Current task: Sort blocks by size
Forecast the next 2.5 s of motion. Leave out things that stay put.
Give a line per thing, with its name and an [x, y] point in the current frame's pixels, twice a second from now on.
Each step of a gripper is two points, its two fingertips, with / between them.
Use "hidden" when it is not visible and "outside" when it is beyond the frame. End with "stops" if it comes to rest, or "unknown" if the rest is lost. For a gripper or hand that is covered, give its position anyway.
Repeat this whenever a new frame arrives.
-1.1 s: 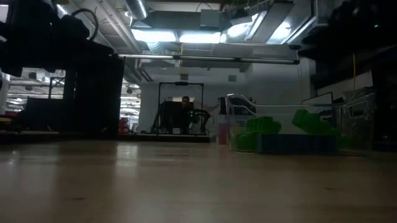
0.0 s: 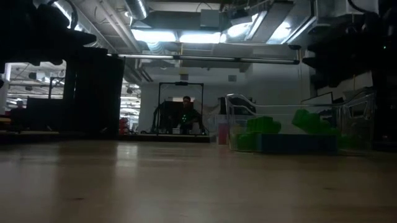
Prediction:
robot's left gripper: [107, 52]/[97, 41] [108, 53]/[99, 42] [108, 53]/[99, 42] [107, 59]/[99, 49] stops
robot's right gripper: [309, 50]/[304, 62] [334, 20]/[318, 34] [311, 59]/[305, 68] [309, 63]/[304, 71] stops

